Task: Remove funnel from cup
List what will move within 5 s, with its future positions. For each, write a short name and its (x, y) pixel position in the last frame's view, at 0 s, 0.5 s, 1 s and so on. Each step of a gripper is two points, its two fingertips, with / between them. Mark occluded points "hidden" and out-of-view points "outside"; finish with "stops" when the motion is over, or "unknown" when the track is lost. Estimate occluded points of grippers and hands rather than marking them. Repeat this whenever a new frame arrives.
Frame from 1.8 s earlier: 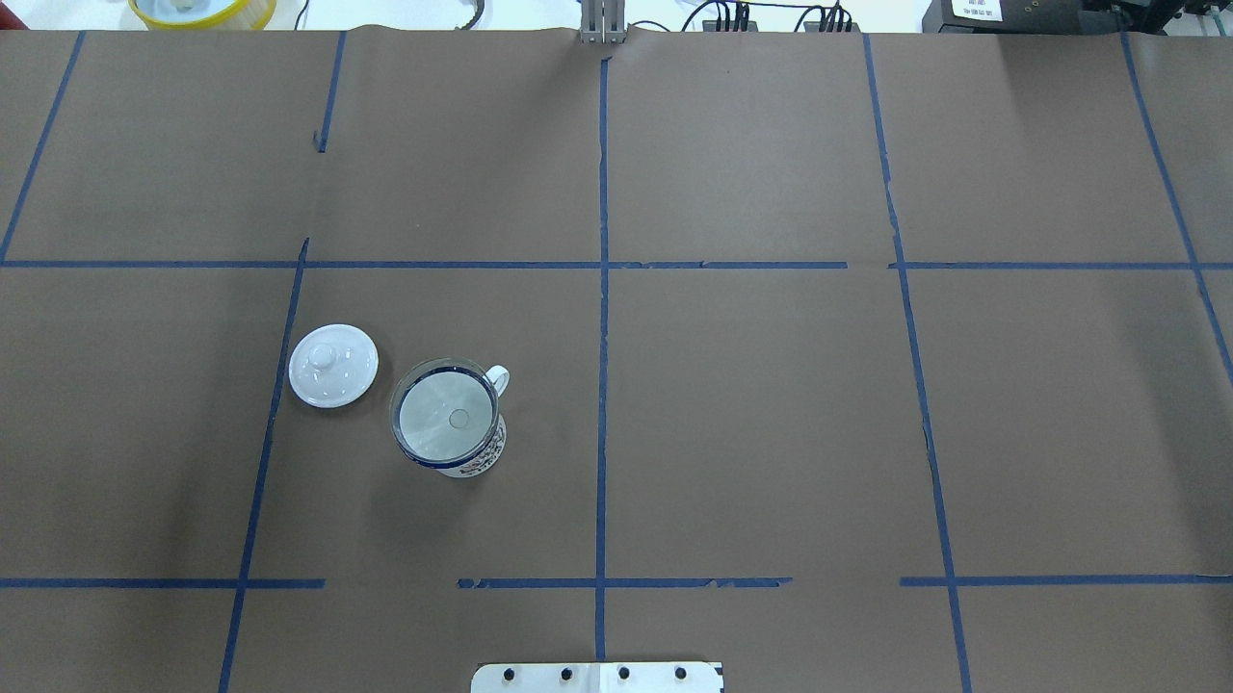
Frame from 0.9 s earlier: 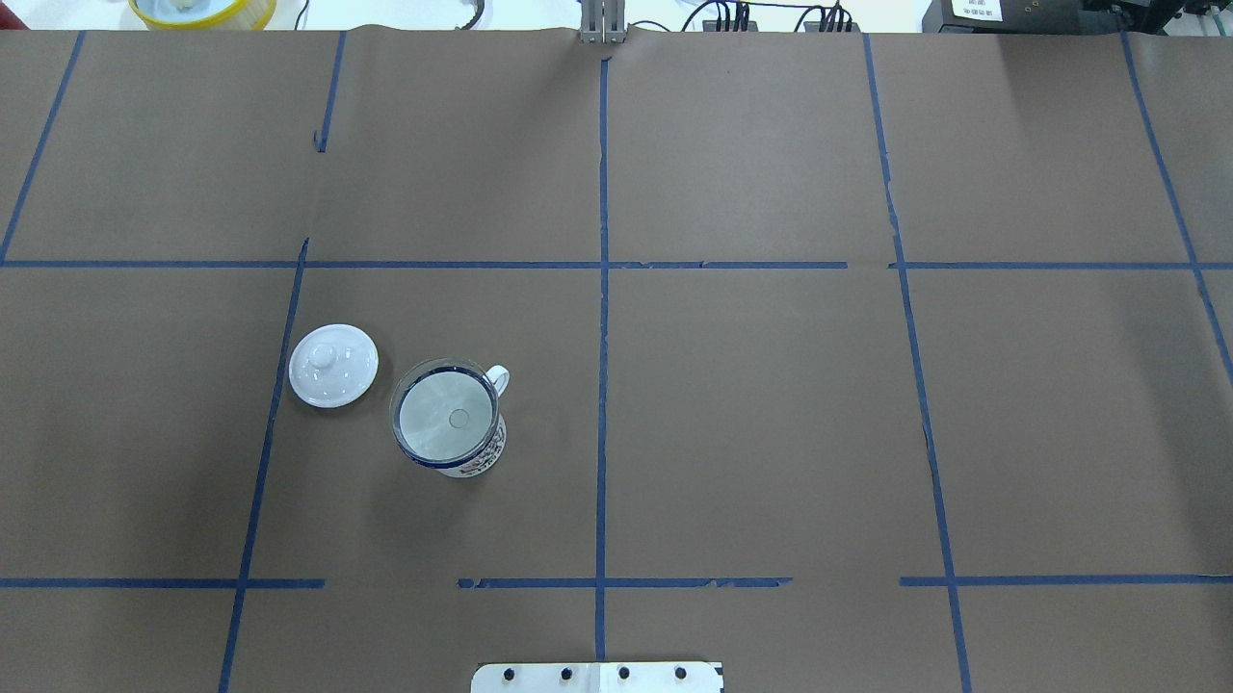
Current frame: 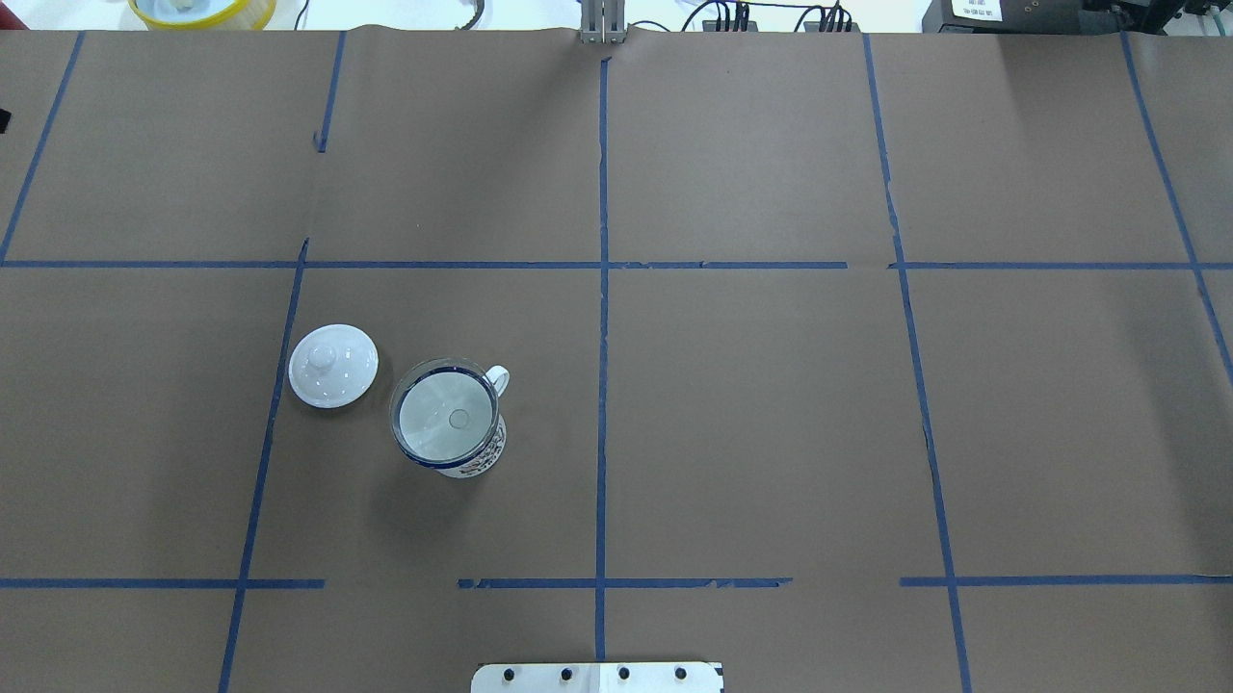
clear plastic funnel: (445, 412) (445, 412) (445, 412) (445, 412) (445, 412) (445, 412) (437, 413) (425, 416) (393, 399) (354, 325) (387, 254)
robot's left gripper: outside/(69, 121) (140, 156)/(216, 166) (288, 248)/(373, 247) (404, 344)/(489, 334) (441, 382)/(522, 371) (457, 396)/(530, 386) (471, 400)/(518, 393) (491, 403)/(499, 401) (451, 390)/(459, 388) (400, 294)/(407, 292) (443, 201)/(448, 198)

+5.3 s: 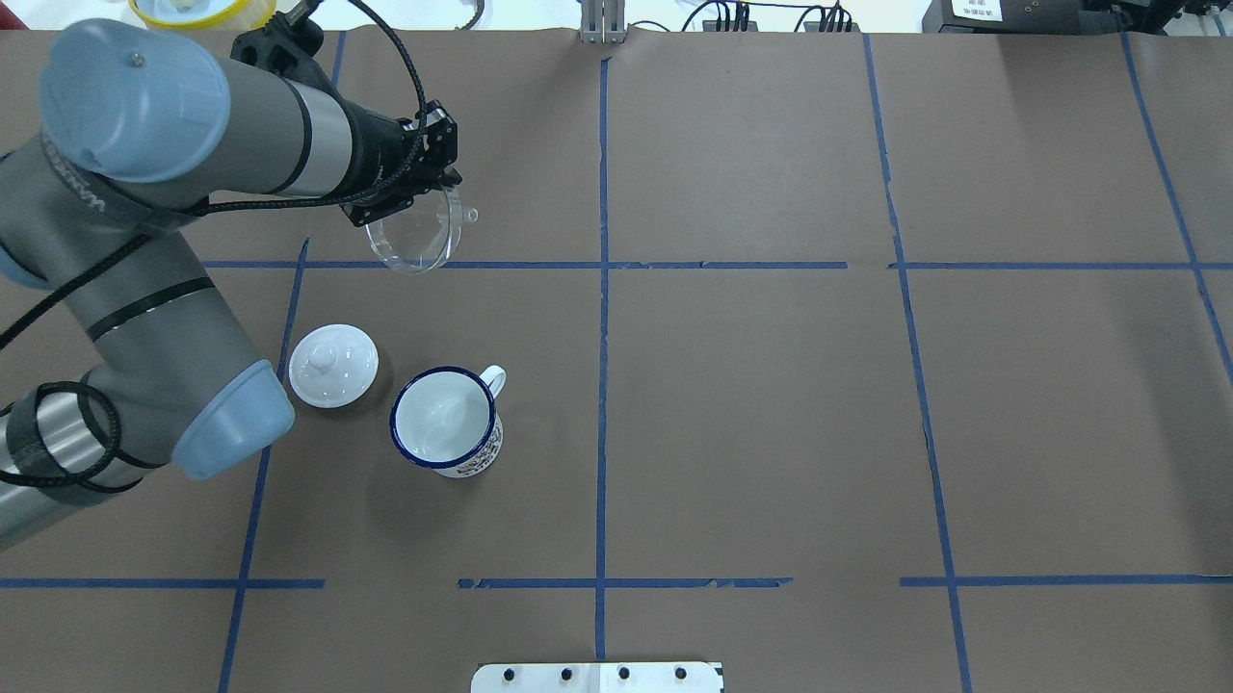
clear plastic funnel: (414, 225) (421, 193) (401, 189) (396, 190) stops
robot's left gripper: (449, 160)/(452, 156) (435, 145)/(437, 140) (402, 144)/(402, 139) (393, 149)/(393, 142) (389, 170)/(397, 134) (382, 195)/(413, 139) (345, 257)/(402, 214) (316, 312)/(391, 296) (284, 339)/(358, 333) (278, 348)/(349, 342) (285, 349)/(353, 344)

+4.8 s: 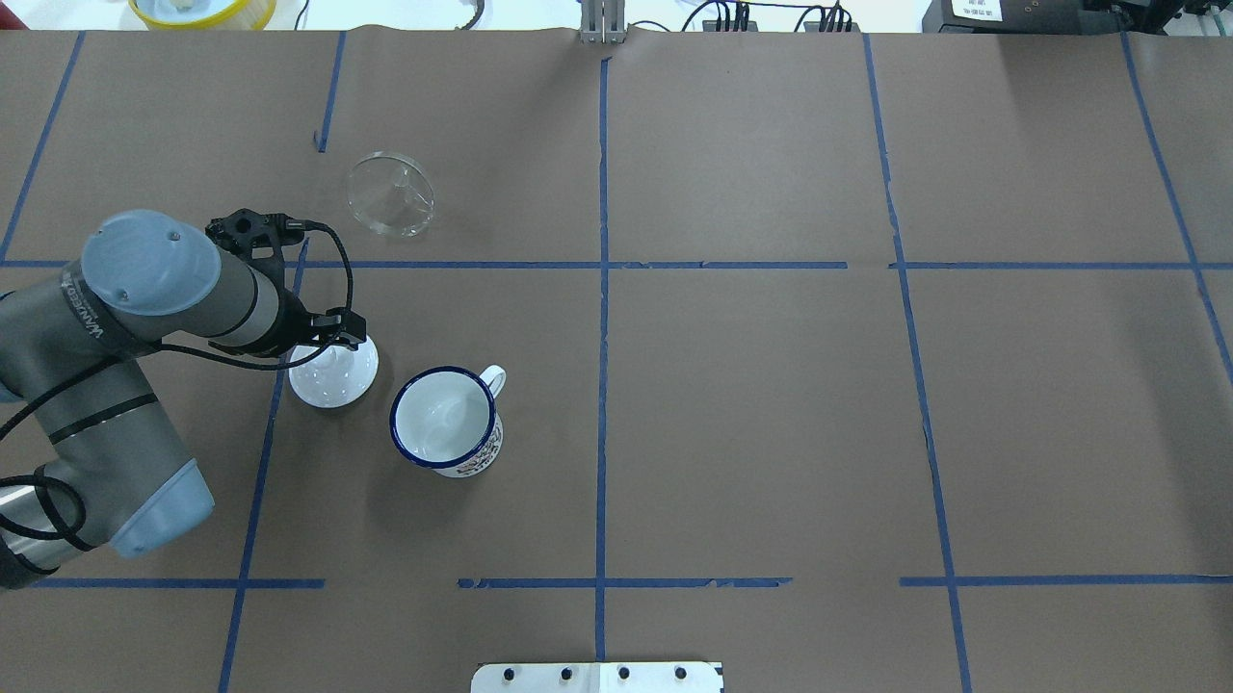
white round lid with knob: (333, 366) (333, 366) (331, 367) (329, 368) (321, 351) (325, 332) (387, 376) (429, 413) (440, 422) stops
robot's left gripper: (284, 349)/(353, 343) (290, 349)/(349, 345) (305, 349)/(337, 346) (307, 349)/(334, 347) (301, 339)/(330, 337) (289, 302)/(321, 297) (358, 356)/(389, 345) (408, 402)/(438, 391) stops

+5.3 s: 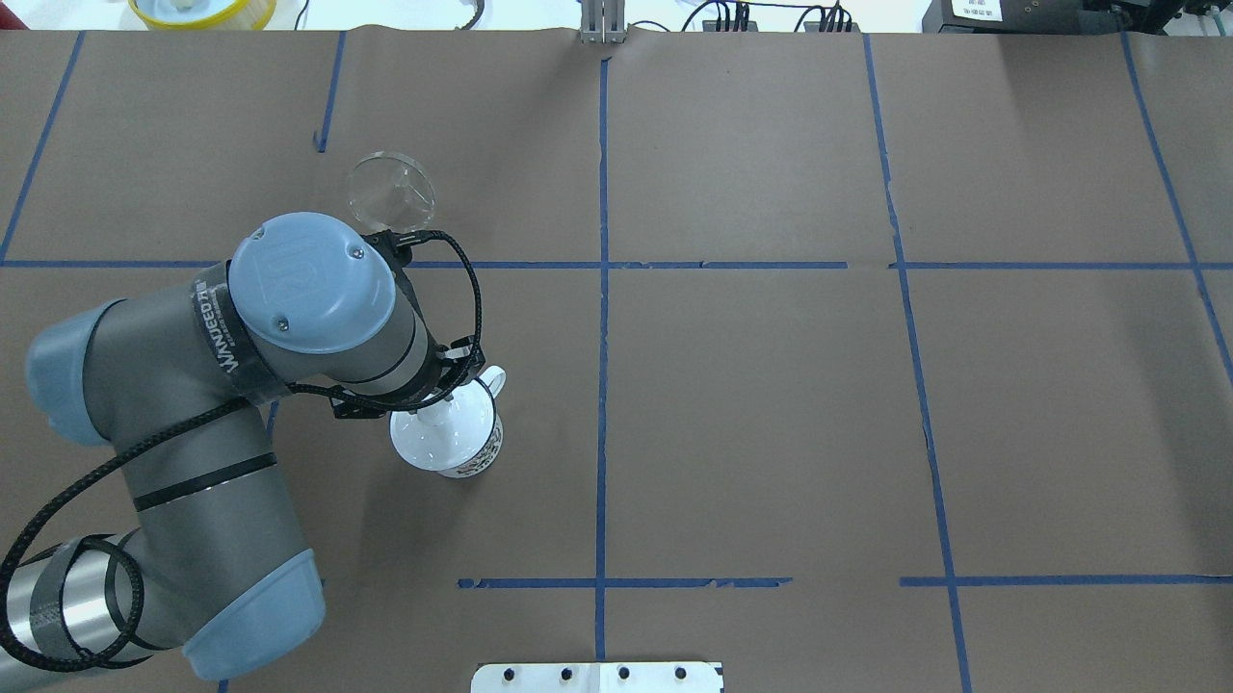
robot's left gripper: (415, 403)/(444, 392) (413, 403)/(443, 393) (414, 402)/(444, 391) (385, 406)/(465, 377) (387, 408)/(468, 378) (394, 410)/(476, 381) (360, 328)/(446, 298) (244, 172)/(338, 162) (41, 79)/(128, 97) outside outside

